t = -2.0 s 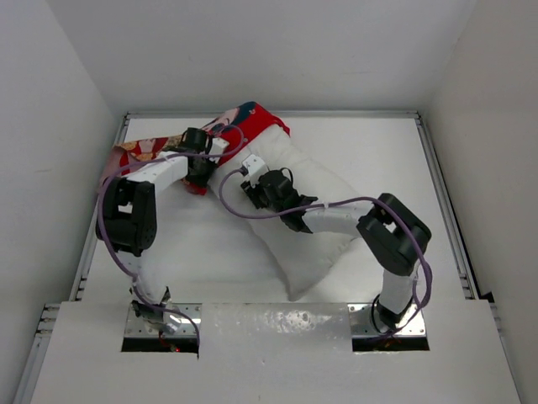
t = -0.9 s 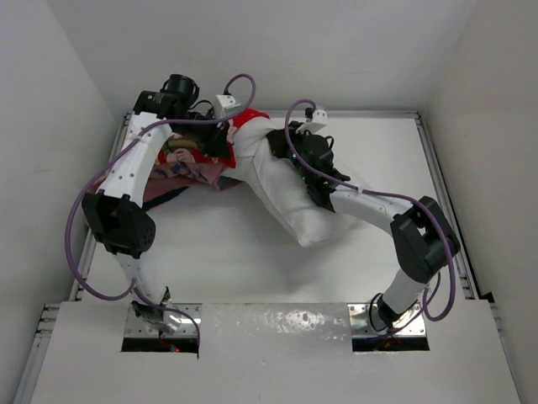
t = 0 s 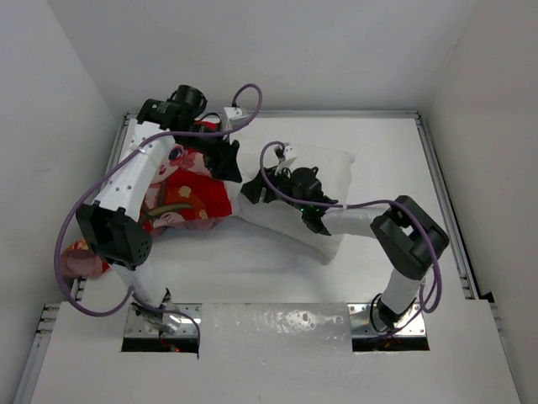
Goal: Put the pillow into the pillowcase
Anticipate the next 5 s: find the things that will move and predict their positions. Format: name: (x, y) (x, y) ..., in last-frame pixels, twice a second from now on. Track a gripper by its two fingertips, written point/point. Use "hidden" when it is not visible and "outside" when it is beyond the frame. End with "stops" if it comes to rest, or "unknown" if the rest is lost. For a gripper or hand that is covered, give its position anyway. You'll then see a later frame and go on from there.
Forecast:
white pillow: (277, 192) (273, 189) (271, 189) (251, 219) (252, 224) (253, 224) (255, 223) (261, 220) (267, 219) (270, 213) (267, 200)
red patterned pillowcase: (164, 194) (164, 198) (164, 201) (157, 201) (166, 189) (166, 188) (169, 184) (187, 165) (213, 146) (227, 136) (230, 131)
robot's left gripper: (238, 169)/(242, 181) (203, 114)/(221, 121) (209, 136)/(210, 136) (234, 135)/(234, 135) (233, 142)/(237, 146) (215, 130)/(222, 134) (229, 134)/(229, 134) (257, 145)/(257, 145) (271, 171)/(271, 171) (214, 151)/(214, 151) (189, 174)/(208, 185)
robot's right gripper: (240, 186)/(252, 181) (249, 127)/(266, 117) (248, 155)/(260, 152) (233, 188)/(233, 188) (235, 187)/(243, 182) (237, 172)/(256, 165) (233, 171)/(233, 171) (236, 150)/(236, 150) (274, 142)/(275, 142) (301, 151)/(304, 151) (233, 194)/(256, 175)

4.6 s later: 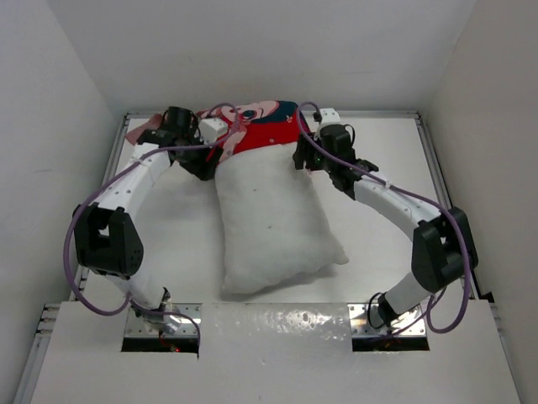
white pillow: (271, 210) (266, 196) (262, 183) (258, 161) (262, 176) (262, 183) (262, 185) (263, 194) (264, 213) stops
red patterned pillowcase: (230, 135) (230, 130) (230, 126) (185, 133) (166, 165) (166, 178) (167, 181) (170, 182) (174, 182) stops
robot's left gripper: (200, 168)/(213, 178) (195, 172)/(209, 180) (214, 179)/(214, 179) (217, 168)/(218, 169) (215, 178)/(223, 191) (205, 119)/(222, 127) (221, 126)/(221, 126) (230, 126)/(230, 126) (248, 141)/(248, 141) (243, 143)/(255, 155) (237, 151)/(242, 155)
robot's right gripper: (293, 156)/(312, 154) (228, 202)/(250, 183) (238, 170)/(238, 170) (243, 118)/(243, 118) (234, 185)/(246, 178) (251, 151)/(268, 144) (241, 148)/(260, 144) (254, 165)/(254, 165) (252, 175)/(252, 175) stops

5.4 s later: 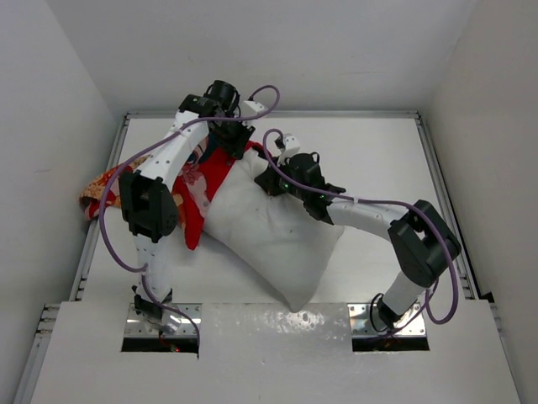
white pillow: (266, 218) (267, 219) (275, 216) (295, 205) (299, 207) (292, 212) (269, 227) (259, 233) (257, 231) (251, 225) (216, 199)
red patterned pillowcase: (177, 183) (184, 178) (191, 180) (205, 174) (210, 164) (209, 160) (205, 159) (203, 159) (203, 157) (199, 153) (206, 127)
robot's left gripper: (241, 157)/(243, 159) (253, 135)/(253, 135) (268, 155)/(268, 155) (293, 167)/(293, 167) (278, 169)/(279, 178) (224, 210)/(237, 224) (181, 213)/(197, 228) (170, 218)/(187, 230) (185, 221)/(202, 233) (191, 222)/(192, 222) (156, 123)/(156, 123)
robot's right gripper: (256, 179)/(256, 179) (259, 181)/(259, 181) (256, 169)/(256, 169) (292, 154)/(292, 154) (295, 163)/(303, 162) (310, 181)/(318, 178) (267, 204)/(284, 197) (290, 176)/(301, 171) (282, 182)/(296, 175) (284, 175)/(284, 175) (276, 139)/(276, 139)

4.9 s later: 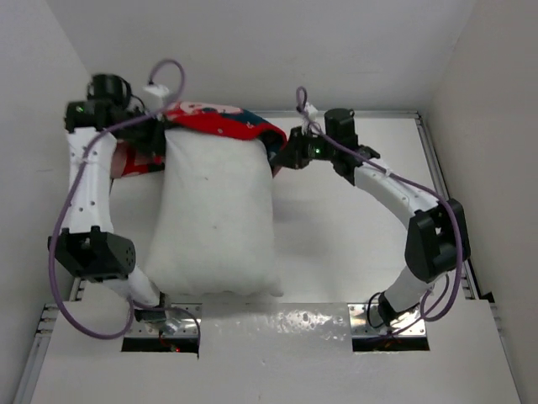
white pillow: (217, 206) (214, 176) (237, 211) (245, 227) (245, 227) (239, 208) (241, 189) (258, 187) (275, 185) (277, 178) (259, 164)
red patterned pillowcase: (202, 135) (219, 105) (234, 134) (237, 149) (234, 147) (233, 132) (237, 121) (236, 127) (235, 134) (234, 134) (226, 131)
robot's left gripper: (167, 152)/(168, 152) (157, 112)/(157, 112) (179, 192)/(181, 193) (173, 135)/(186, 149) (225, 160)/(230, 166) (239, 139)/(239, 139) (235, 172)/(235, 172) (223, 191)/(231, 202) (203, 198)/(223, 211) (220, 200)/(220, 200) (229, 178)/(229, 178)
robot's right gripper: (272, 160)/(272, 160) (303, 80)/(303, 80) (313, 156)/(316, 157) (307, 168)/(311, 167) (249, 196)/(274, 189) (245, 188)/(245, 188) (277, 140)/(277, 140) (281, 134)/(306, 143) (269, 165)/(296, 149) (265, 200)/(267, 199) (240, 146)/(240, 146)

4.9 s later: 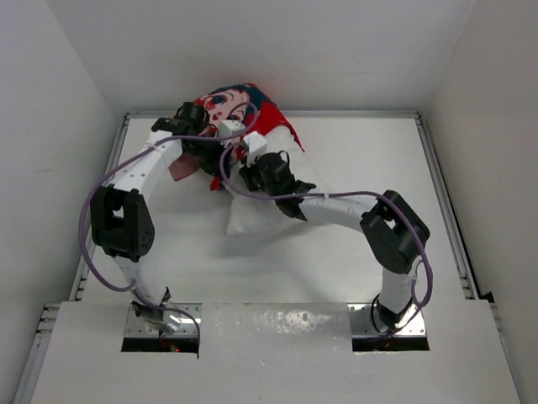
white pillow: (265, 168) (238, 156) (206, 167) (218, 209) (227, 217) (229, 215) (231, 217) (238, 222) (242, 228) stops
red patterned pillowcase: (233, 129) (201, 136) (145, 147) (160, 165) (191, 162) (197, 163) (194, 163) (198, 161) (207, 162) (209, 169) (206, 169)
robot's left gripper: (231, 179)/(231, 179) (232, 158)/(232, 158) (225, 131)/(225, 131) (252, 160)/(256, 163) (233, 111)/(253, 128) (169, 146)/(192, 160) (185, 151)/(185, 151) (172, 99)/(172, 99) (159, 100)/(184, 111) (218, 132)/(223, 138) (218, 206)/(225, 216)
robot's right gripper: (241, 169)/(241, 169) (243, 131)/(243, 131) (196, 127)/(196, 127) (254, 187)/(255, 189) (312, 158)/(330, 168) (259, 171)/(282, 164) (229, 182)/(229, 182) (239, 187)/(239, 187) (244, 193)/(262, 184) (275, 196)/(287, 190) (261, 241)/(283, 223)

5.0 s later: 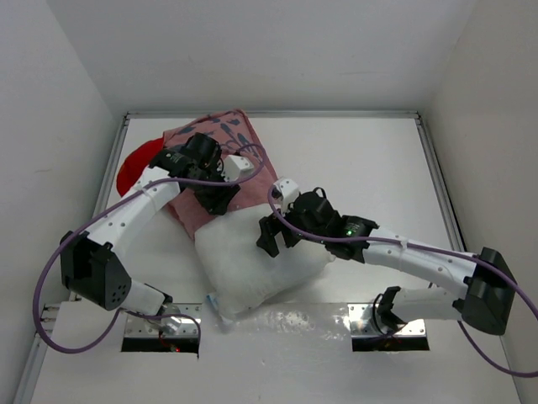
white pillow: (244, 231) (218, 203) (203, 161) (227, 136) (245, 131) (250, 151) (251, 162) (253, 165) (257, 167) (264, 177) (277, 183)
red patterned pillowcase: (206, 169) (214, 143) (232, 132) (262, 131) (263, 125) (216, 135) (198, 144) (200, 147) (205, 146) (237, 132) (284, 128)
robot's left gripper: (220, 207)/(225, 214) (226, 192)/(226, 192) (231, 116)/(231, 116) (225, 87)/(225, 87) (219, 78)/(219, 78) (208, 59)/(208, 59) (209, 57)/(209, 57) (208, 67)/(208, 67) (197, 82)/(197, 82) (223, 118)/(231, 124) (223, 178)/(232, 189)
robot's right gripper: (258, 242)/(280, 224) (248, 234)/(248, 234) (214, 120)/(214, 120) (246, 83)/(246, 83) (280, 86)/(280, 86) (267, 97)/(288, 93) (262, 113)/(291, 99) (261, 103)/(286, 92) (287, 112)/(288, 111) (274, 78)/(275, 78) (266, 54)/(267, 54)

